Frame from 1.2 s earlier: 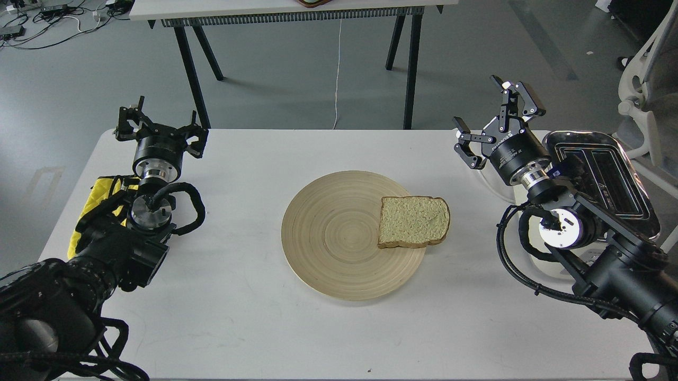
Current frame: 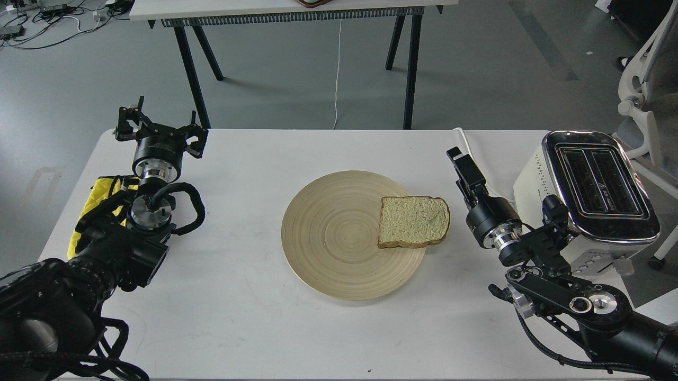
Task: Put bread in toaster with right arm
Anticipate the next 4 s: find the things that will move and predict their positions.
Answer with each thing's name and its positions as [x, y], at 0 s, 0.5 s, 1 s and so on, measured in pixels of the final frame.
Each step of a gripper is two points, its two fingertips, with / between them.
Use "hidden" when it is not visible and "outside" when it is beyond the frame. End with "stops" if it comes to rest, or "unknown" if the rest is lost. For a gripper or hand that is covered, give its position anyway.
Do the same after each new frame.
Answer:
slice of bread: [413, 221] [413, 221] [411, 220] [472, 189] [632, 119] [629, 163] [612, 174] [583, 176] [583, 176]
robot's right gripper: [454, 151]/[461, 179] [445, 199]/[456, 225] [437, 215]/[438, 216] [458, 181]/[458, 181] [667, 104]/[667, 104] [673, 148]/[673, 148] [643, 159]/[649, 166] [624, 129]/[644, 155] [552, 59]/[545, 99]

